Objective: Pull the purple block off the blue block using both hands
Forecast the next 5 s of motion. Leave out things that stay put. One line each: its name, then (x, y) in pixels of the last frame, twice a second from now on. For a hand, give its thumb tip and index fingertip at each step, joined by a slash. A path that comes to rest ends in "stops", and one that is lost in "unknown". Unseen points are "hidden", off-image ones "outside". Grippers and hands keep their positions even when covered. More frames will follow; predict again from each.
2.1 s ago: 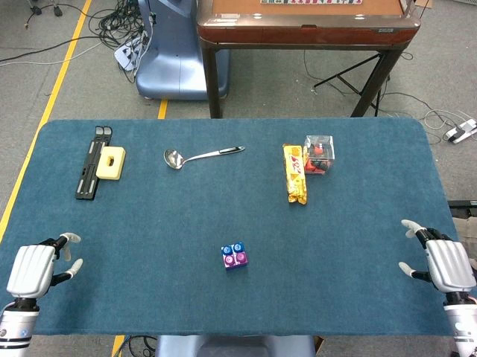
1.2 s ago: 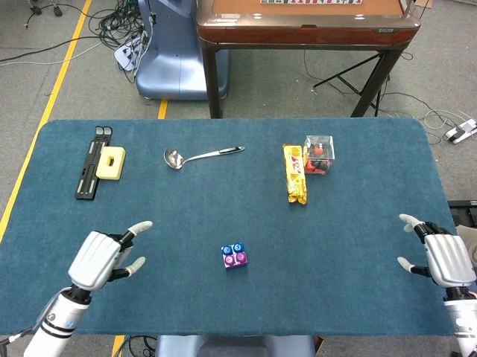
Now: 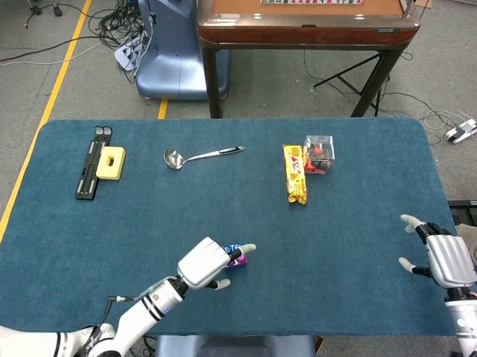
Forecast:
blue block: (234, 256) (234, 256) (234, 256) (234, 256) (237, 256) hidden hidden hidden hidden hidden (248, 255)
left robot hand: (230, 281)/(255, 246) (238, 277)/(268, 245) (227, 273)/(259, 245) (224, 269)/(253, 241) (230, 271)/(261, 242) (245, 274)/(276, 244) (255, 274)/(286, 244) (252, 276)/(284, 246) (256, 273)/(287, 242) (260, 268)/(289, 236) (250, 271)/(276, 235)

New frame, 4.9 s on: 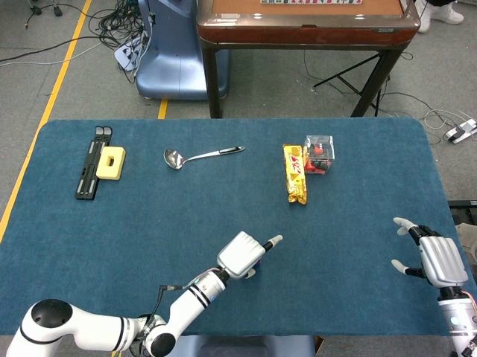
purple block: hidden (253, 253) (254, 253) (255, 253) (255, 254) (255, 254) (255, 254) (255, 254) (255, 256) (261, 254) (265, 253)
left robot hand: (255, 271)/(282, 237) (233, 271)/(253, 231) (231, 275)/(249, 236) (242, 275)/(255, 238) (244, 273)/(249, 239) (253, 270)/(246, 241) (250, 272)/(247, 242) (245, 271)/(246, 242) (245, 273)/(245, 245) (250, 271)/(247, 242) (252, 267)/(249, 240)
right robot hand: (392, 261)/(394, 219) (388, 255)/(390, 213) (385, 255)/(386, 212) (387, 255)/(387, 214) (385, 257)/(386, 215) (385, 257)/(385, 216) (385, 258)/(385, 216) (384, 258)/(385, 216) (383, 257)/(384, 216) (382, 256)/(382, 214) (379, 253)/(379, 211)

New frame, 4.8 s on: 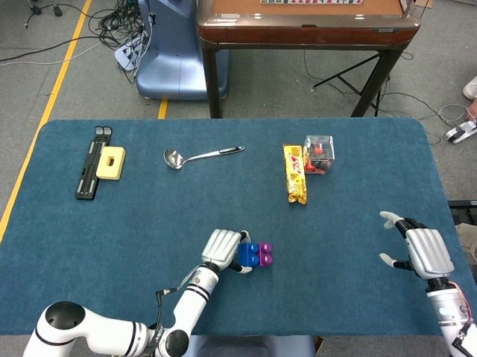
blue block: (251, 255) (251, 252) (249, 242) (251, 231) (250, 225) stops
purple block: (265, 254) (265, 251) (264, 240) (267, 229) (265, 221) (263, 220) (263, 221) (263, 222) (262, 223) stops
left robot hand: (252, 268)/(249, 242) (252, 266)/(249, 238) (251, 256)/(247, 228) (254, 246)/(249, 218) (253, 239)/(247, 211) (251, 238)/(245, 210) (251, 238)/(245, 210) stops
right robot hand: (380, 254)/(380, 213) (377, 252)/(378, 209) (347, 237)/(343, 194) (307, 227)/(296, 188) (282, 232)/(269, 194) (274, 235)/(261, 198) (270, 236)/(258, 200) (265, 237)/(255, 205) (262, 238)/(254, 209) stops

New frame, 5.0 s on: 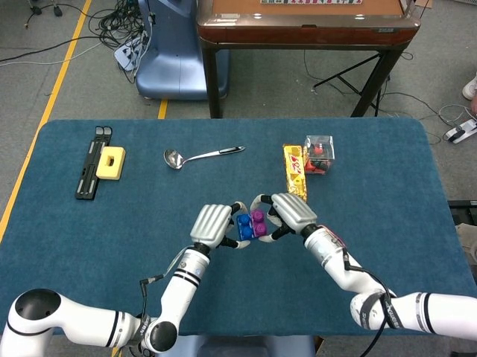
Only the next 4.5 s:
blue block: (250, 227) (250, 228) (250, 228) (246, 235) (235, 240) (229, 241) (237, 238) (247, 238) stops
purple block: (259, 223) (254, 222) (256, 220) (263, 219) (272, 223) (278, 228) (273, 224) (263, 218) stops
left robot hand: (250, 242)/(247, 213) (250, 244)/(246, 213) (250, 245)/(246, 214) (243, 250)/(242, 221) (230, 254)/(233, 227) (217, 255)/(220, 221) (201, 249)/(203, 204) (175, 240)/(171, 191) (114, 228)/(103, 179) (67, 251)/(55, 202)
right robot hand: (259, 238)/(251, 210) (257, 237)/(250, 208) (257, 234)/(250, 205) (265, 234)/(258, 205) (275, 237)/(267, 210) (284, 242)/(272, 212) (295, 242)/(281, 201) (324, 237)/(311, 186) (368, 248)/(359, 197) (405, 265)/(405, 213)

